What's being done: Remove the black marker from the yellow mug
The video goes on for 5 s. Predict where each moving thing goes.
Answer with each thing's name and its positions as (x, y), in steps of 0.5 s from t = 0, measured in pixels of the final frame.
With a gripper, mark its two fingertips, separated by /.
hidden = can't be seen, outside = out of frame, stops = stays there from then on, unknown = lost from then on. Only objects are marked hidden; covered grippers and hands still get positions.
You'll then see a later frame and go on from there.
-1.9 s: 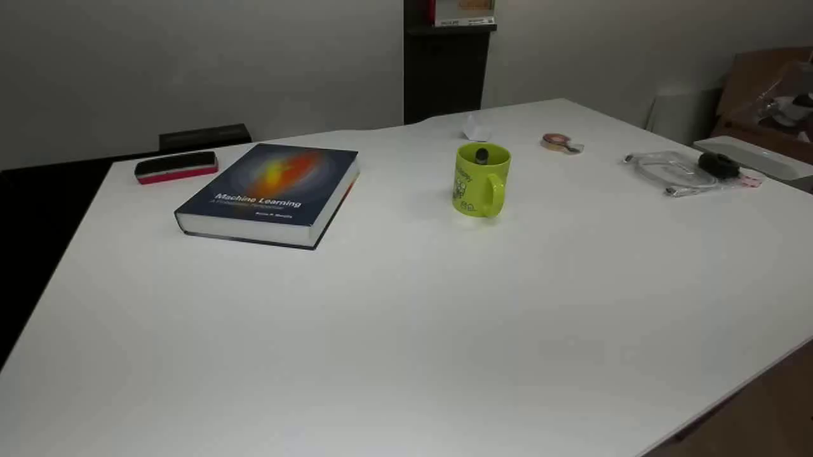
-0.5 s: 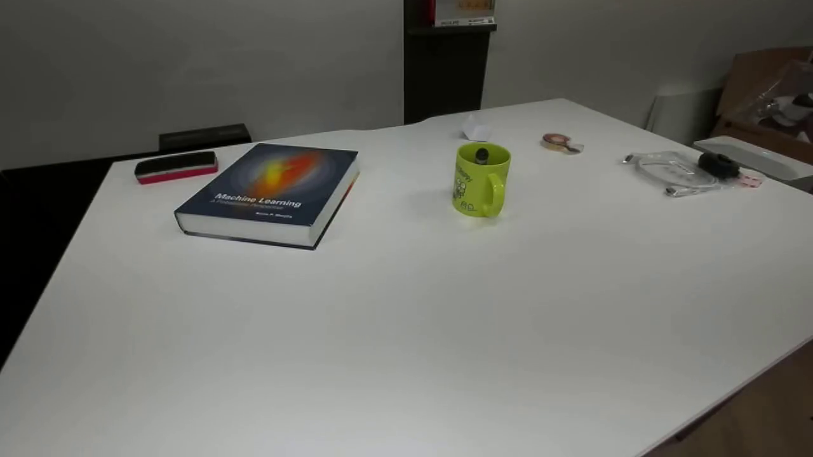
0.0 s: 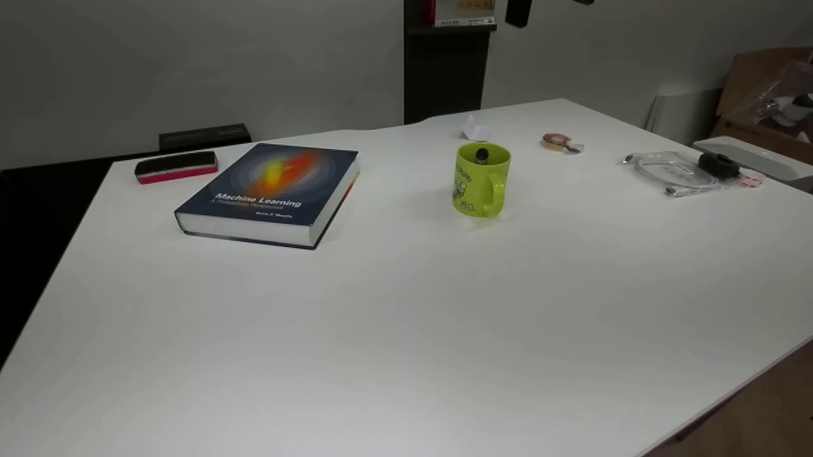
gripper: outside/(518, 19) (551, 39)/(493, 59) (548, 64)/(494, 84) (531, 118)/(485, 143) (509, 138)/(467, 164) (491, 143)/(455, 165) (480, 148)/(465, 156) (499, 140)/(498, 141) (519, 134)/(496, 146) (529, 130)/(483, 153) (523, 146)/(479, 167)

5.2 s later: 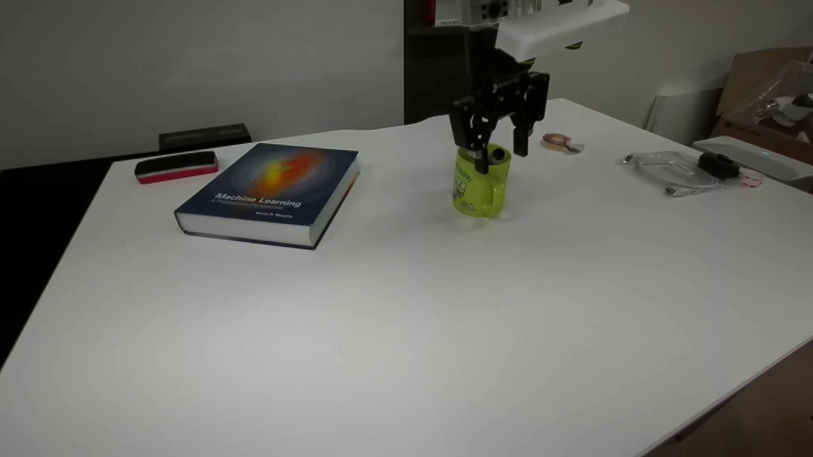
gripper: (518, 154)/(483, 171) (508, 158)/(497, 163) (507, 155)/(497, 159) (495, 119)/(486, 123) (489, 32)/(478, 36) (525, 40)/(489, 51) (527, 112)/(484, 130) (502, 135)/(462, 153) (501, 136)/(462, 154) (495, 126)/(455, 142) (485, 134)/(453, 146)

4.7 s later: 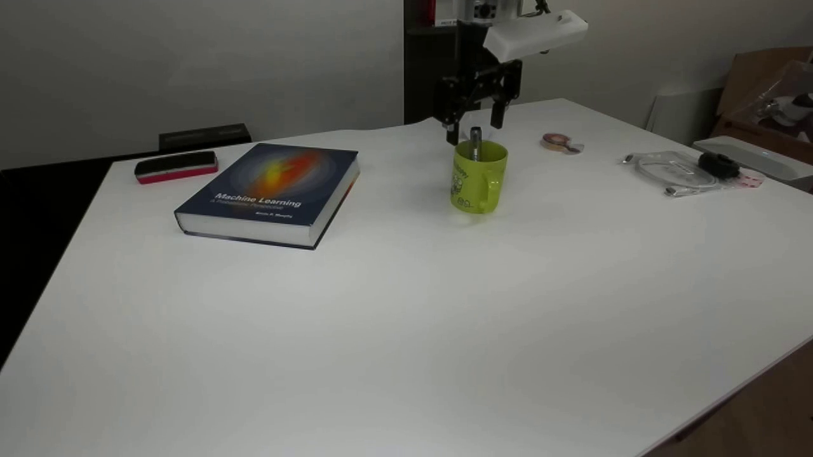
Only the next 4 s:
black marker: (476, 165) (475, 165) (481, 161) (482, 133) (499, 95) (545, 121) (570, 155) (558, 188) (551, 208)
gripper: (493, 127)/(453, 143) (477, 134)/(455, 142) (475, 132)/(466, 135) (474, 105)/(464, 108) (484, 61)/(473, 64) (543, 74)/(532, 77) (557, 147)/(547, 150) (551, 169)/(529, 174) (537, 113)/(497, 121)

